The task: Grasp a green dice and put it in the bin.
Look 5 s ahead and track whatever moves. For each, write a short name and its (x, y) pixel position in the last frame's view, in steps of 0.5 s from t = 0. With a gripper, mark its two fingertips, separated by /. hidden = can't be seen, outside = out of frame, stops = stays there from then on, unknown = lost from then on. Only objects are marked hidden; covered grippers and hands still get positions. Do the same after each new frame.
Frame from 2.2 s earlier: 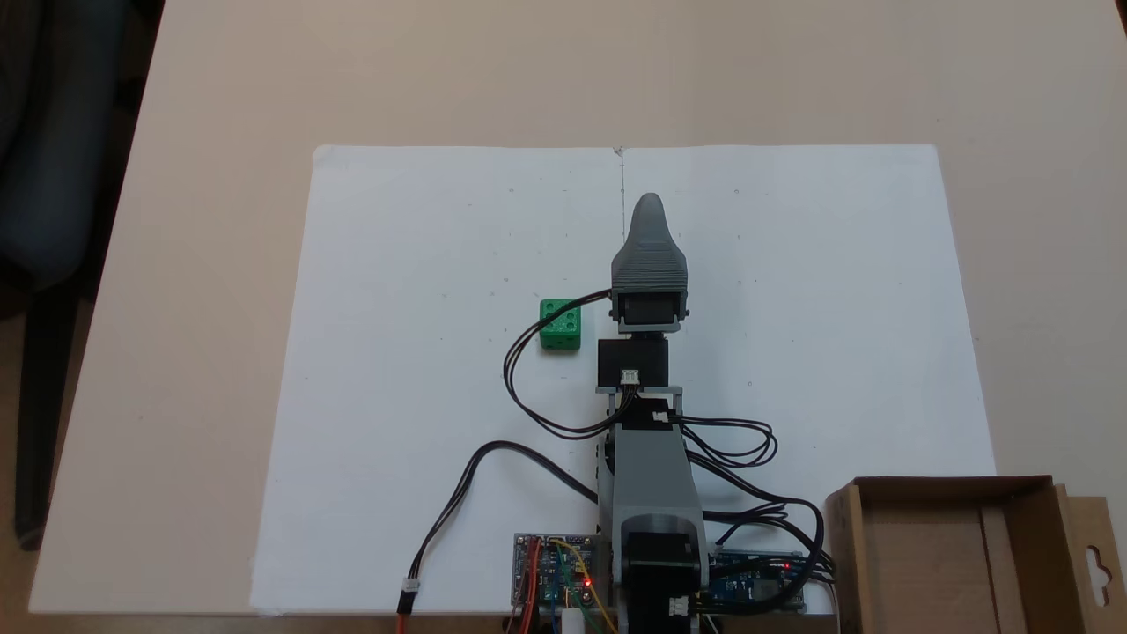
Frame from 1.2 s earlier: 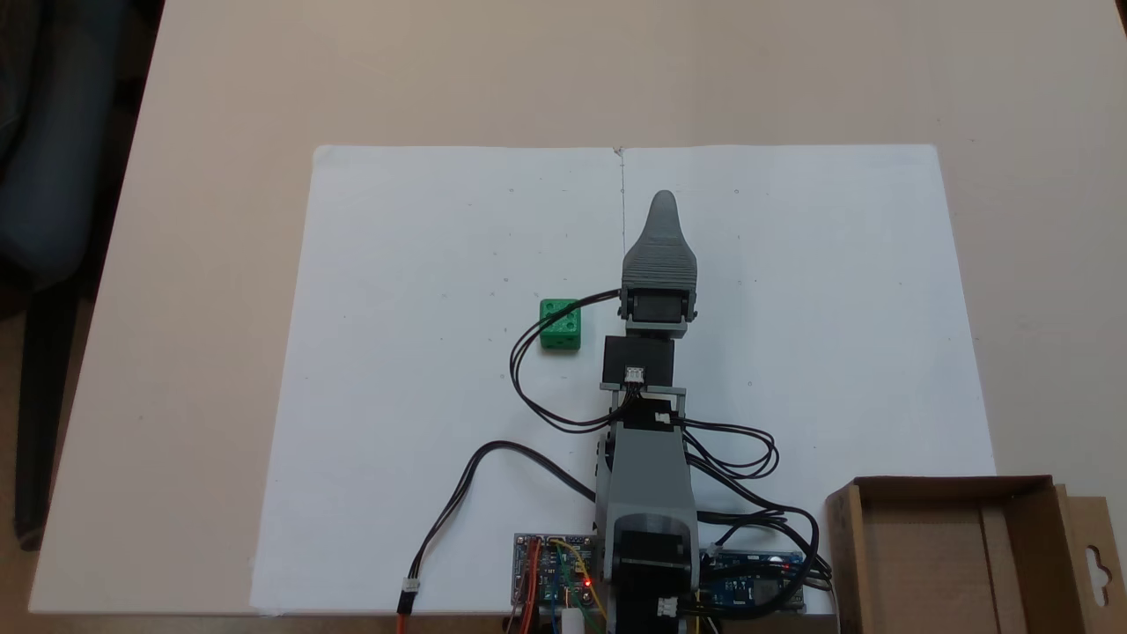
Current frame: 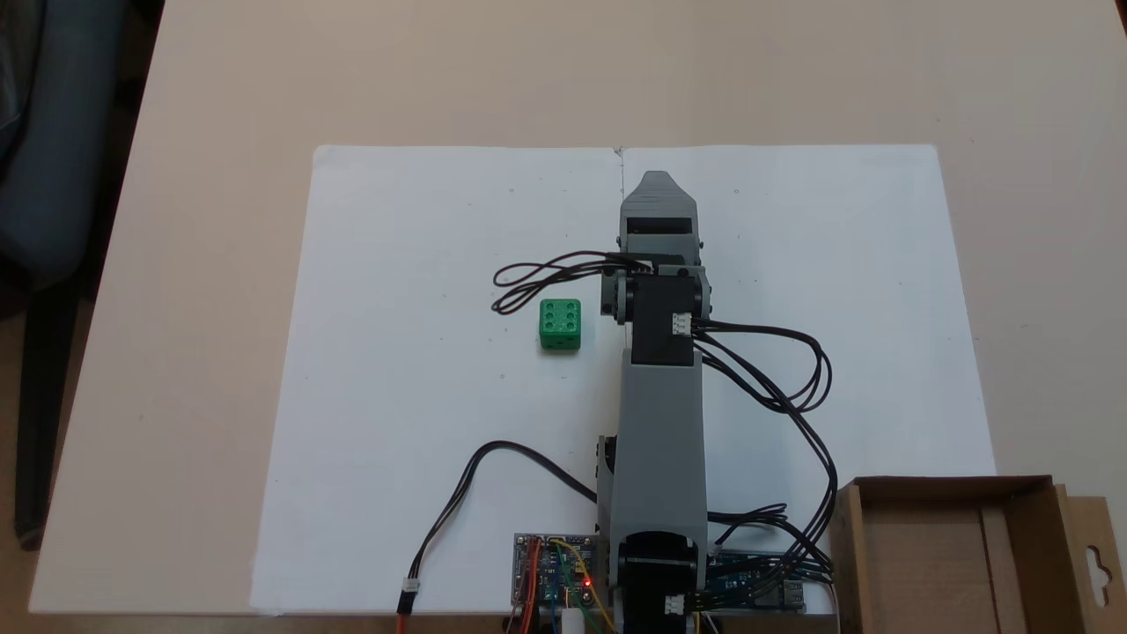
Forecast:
gripper: (655, 134)/(650, 202) (640, 199)/(635, 272) (621, 198)/(608, 271) (587, 205)/(580, 274) (571, 200)/(561, 267) (555, 219)/(547, 285) (550, 234)/(544, 297) (547, 236)/(541, 298) (545, 240)/(539, 302) (544, 247)/(539, 306) (540, 250)/(535, 306)

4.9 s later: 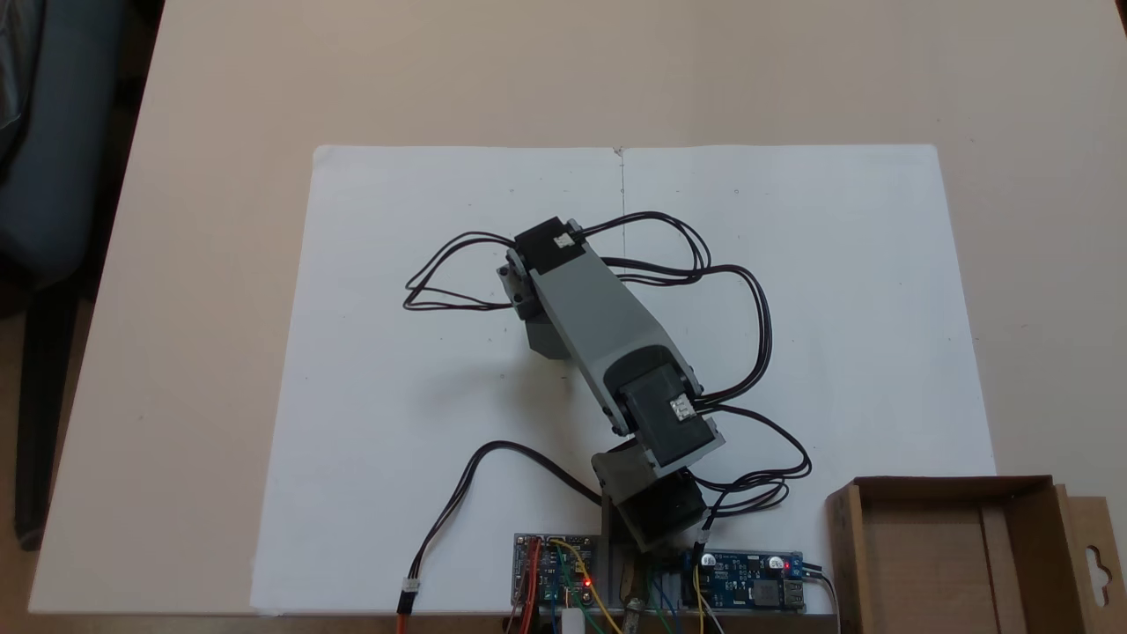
gripper: (541, 249)/(536, 306) (540, 254)/(535, 309) (541, 257)/(536, 311) (548, 259)/(542, 311) (541, 286)/(539, 314) (541, 237)/(536, 266) (588, 175)/(582, 207) (812, 176)/(794, 207) (1029, 401)/(990, 420) (1039, 542)/(998, 548) (1064, 550)/(1008, 550)

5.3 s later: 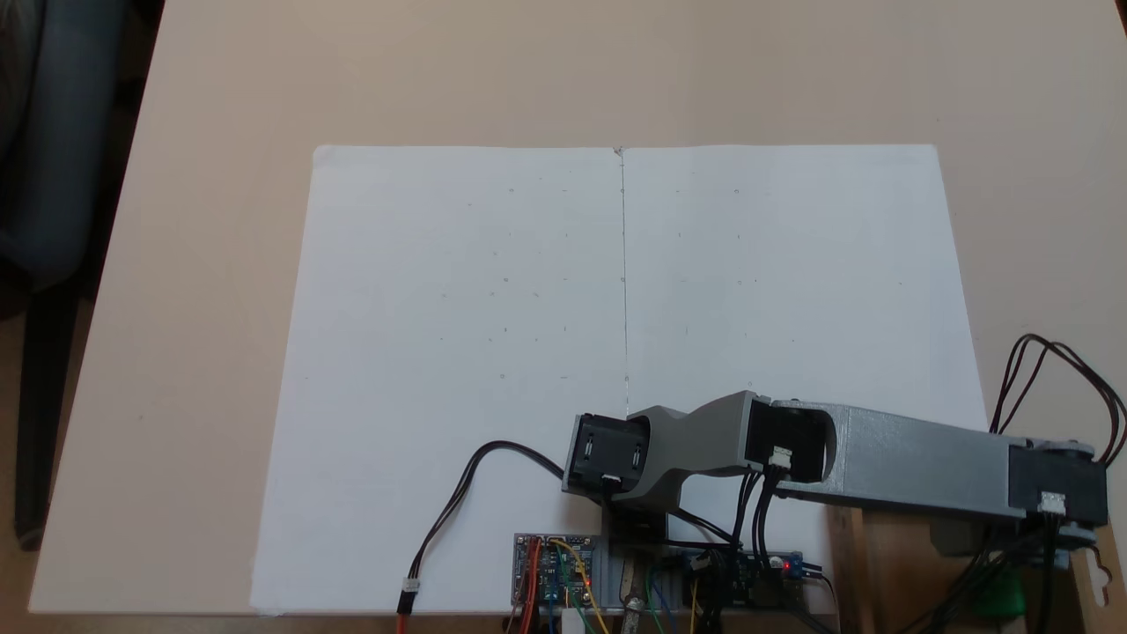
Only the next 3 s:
green dice: (995, 590) (946, 590) stops
gripper: (1102, 540)/(1018, 536) (1012, 175)/(948, 227) (764, 2)/(743, 77) (699, 29)/(687, 100) (673, 104)/(664, 160) (643, 178)/(638, 224) (644, 207)/(639, 239)

